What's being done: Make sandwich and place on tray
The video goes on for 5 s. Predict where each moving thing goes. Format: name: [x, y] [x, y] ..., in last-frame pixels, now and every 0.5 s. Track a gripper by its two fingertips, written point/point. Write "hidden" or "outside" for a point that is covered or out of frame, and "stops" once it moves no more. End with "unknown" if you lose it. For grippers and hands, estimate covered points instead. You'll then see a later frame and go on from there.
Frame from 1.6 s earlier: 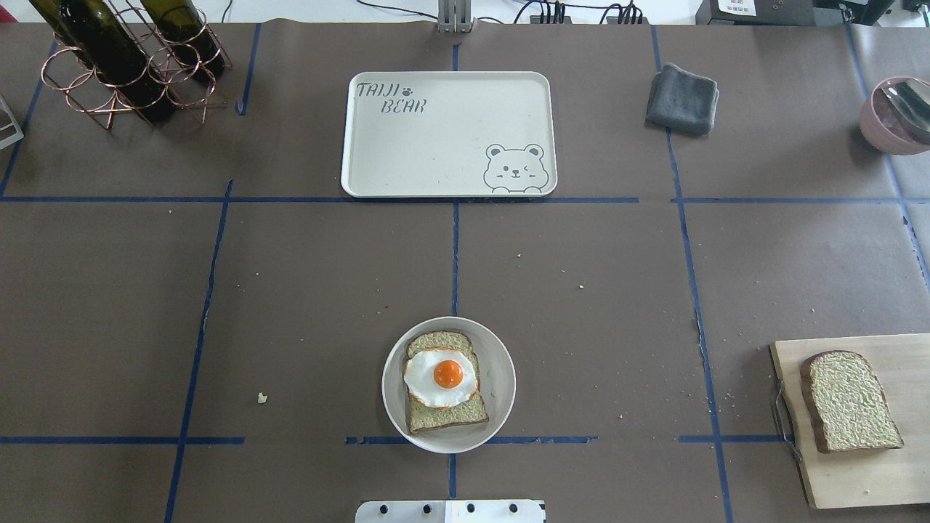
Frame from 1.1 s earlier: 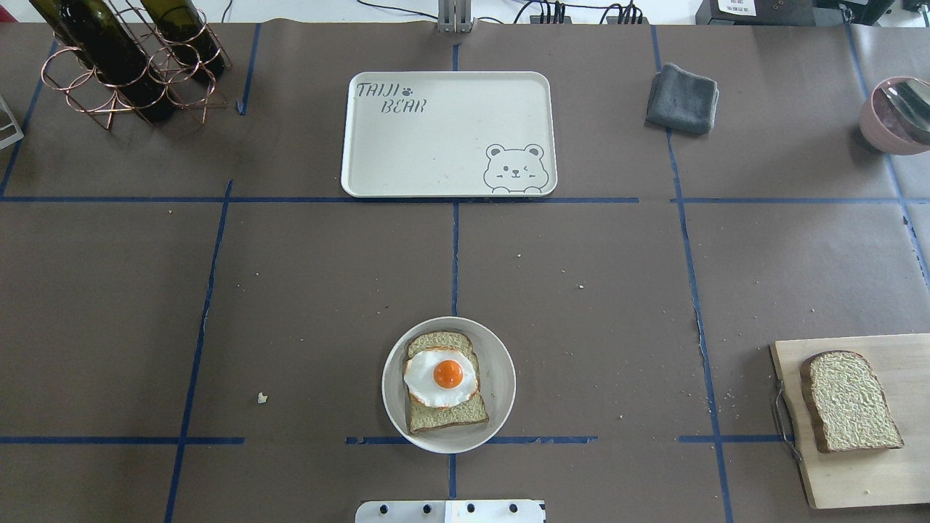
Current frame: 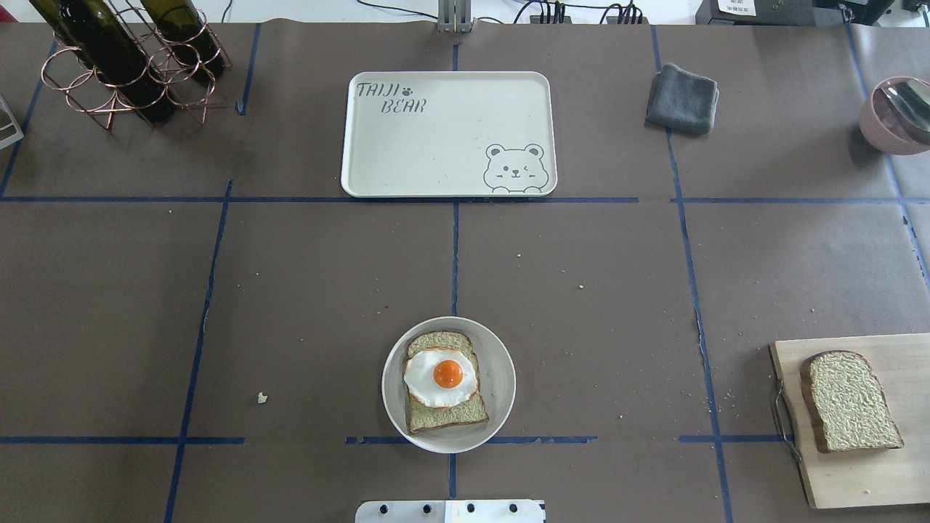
plain bread slice: [850, 402] [850, 402] [850, 402] [850, 402] [850, 402] [850, 402] [850, 402] [850, 401] [846, 399] [838, 397] [821, 371]
robot's right gripper: outside outside [877, 322]/[920, 318] [841, 348]/[877, 344] [840, 362]/[869, 358] [853, 371]/[881, 367] [851, 373]/[876, 369] [854, 374]/[870, 371] [861, 374]/[864, 373] [855, 368]/[858, 367] [845, 343]/[846, 343]

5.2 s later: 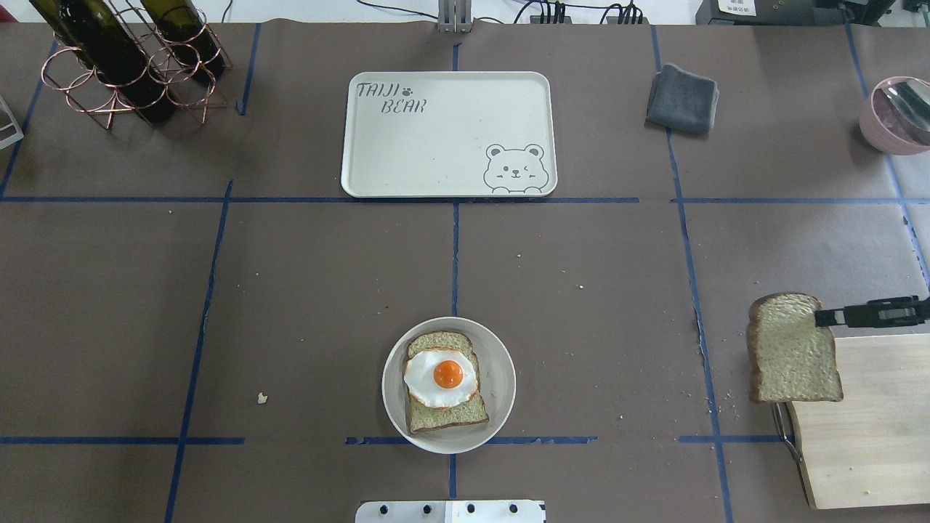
plain bread slice: [793, 349] [636, 321] [479, 354] [453, 378] stops
robot's left gripper: outside outside outside outside outside outside outside outside outside outside outside/[31, 153]
robot's right gripper: [815, 321]/[816, 321] [655, 279]/[657, 279] [501, 323]/[503, 323] [477, 347]/[480, 347] [471, 346]/[474, 346] [463, 339]/[479, 337] [481, 304]/[531, 300] [563, 239]/[615, 232] [729, 215]/[778, 198] [929, 237]/outside outside

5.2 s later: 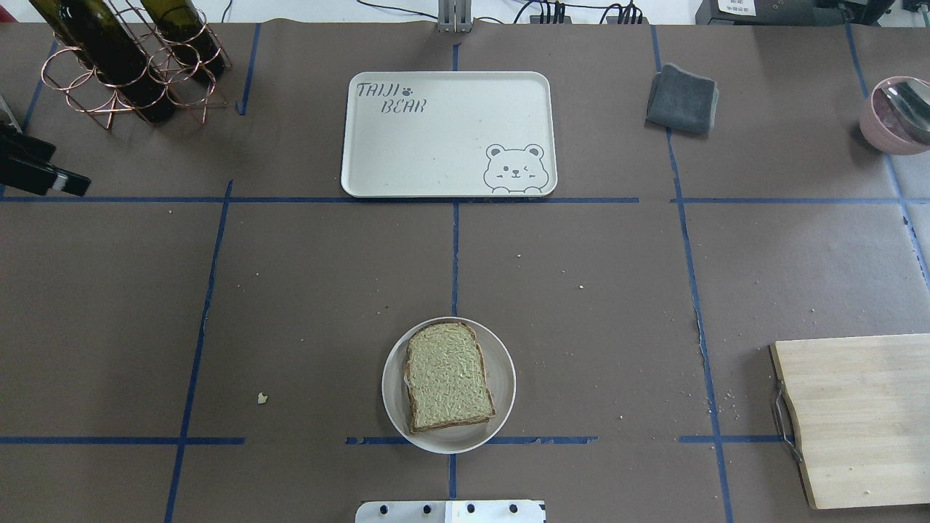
plain bread slice: [448, 376] [448, 376] [448, 376] [448, 376] [448, 376] [448, 376] [449, 382] [456, 395] [459, 378] [454, 327] [448, 216]
round white plate: [449, 385] [449, 385] [449, 385] [449, 385] [449, 385] [449, 385] [450, 388] [452, 393] [453, 375] [445, 325] [436, 216]
bread slice with egg topping: [445, 382] [445, 382] [445, 382] [445, 382] [445, 382] [445, 382] [446, 386] [449, 395] [450, 377] [442, 327] [433, 218]
robot's left gripper: [56, 156]/[88, 187] [216, 253]/[263, 263] [313, 321]/[364, 319] [347, 343]/[391, 338] [363, 375]/[400, 372] [374, 391]/[398, 389] [379, 401]/[401, 399] [392, 401]/[394, 401] [395, 392]/[397, 392] [381, 334]/[384, 333] [372, 226]/[375, 225]

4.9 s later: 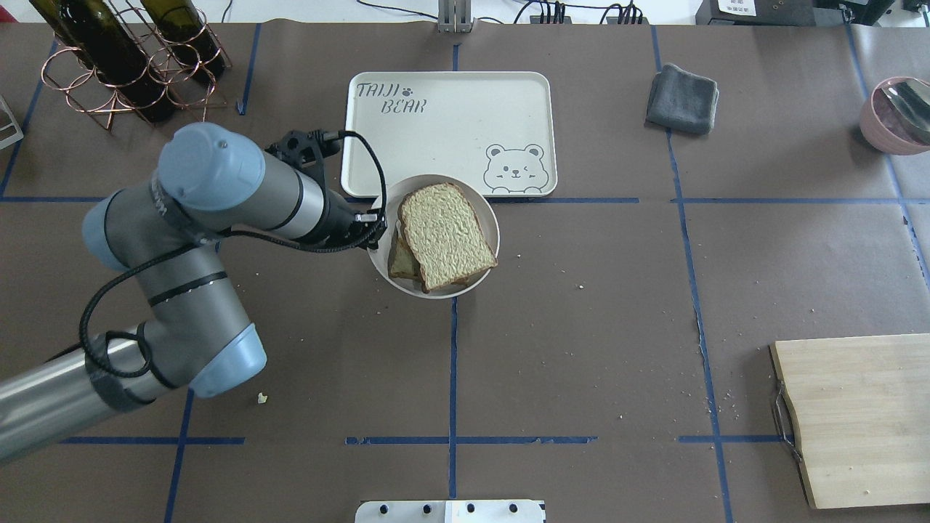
plain bread slice: [445, 237] [458, 136] [462, 106] stops
round white plate: [433, 237] [445, 138] [449, 107] [451, 113] stops
bread slice with egg topping: [430, 238] [442, 139] [446, 108] [450, 113] stops
robot's left gripper: [372, 247]/[375, 246] [387, 137]/[390, 137] [396, 112]/[398, 111] [388, 112]/[413, 107] [327, 96]/[379, 95] [198, 112]/[253, 131] outside outside outside stops

